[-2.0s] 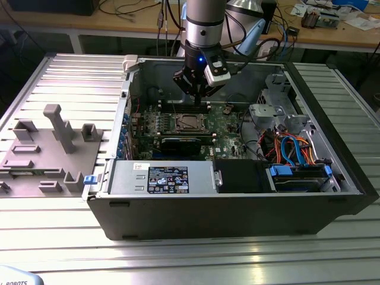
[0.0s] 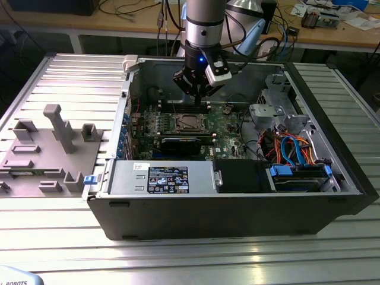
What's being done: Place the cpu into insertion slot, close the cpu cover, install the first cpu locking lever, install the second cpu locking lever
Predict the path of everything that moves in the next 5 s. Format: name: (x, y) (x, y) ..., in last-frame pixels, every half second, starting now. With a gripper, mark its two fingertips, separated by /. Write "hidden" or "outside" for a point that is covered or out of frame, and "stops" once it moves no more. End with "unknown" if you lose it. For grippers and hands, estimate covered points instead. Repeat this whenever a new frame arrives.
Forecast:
gripper: (197, 106)/(197, 106) (197, 106)/(197, 106) (197, 106)/(197, 106) (197, 106)/(197, 106) (197, 106)/(197, 106) (197, 105)/(197, 105) (193, 105)/(193, 105) (191, 104)/(191, 104) (190, 103)/(189, 103) stops

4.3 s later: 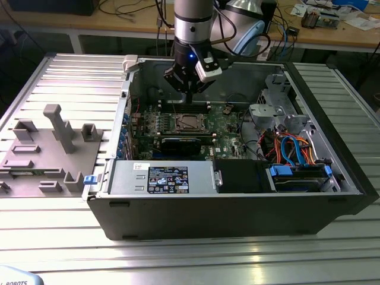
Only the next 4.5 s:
gripper: (189, 103)/(189, 103) (188, 103)/(188, 103) (187, 102)/(187, 102) (180, 97)/(180, 97) (177, 100)/(177, 100) (173, 101)/(172, 101) (167, 102)/(167, 102) (166, 101)/(166, 101) (166, 98)/(166, 98) (167, 98)/(167, 98)

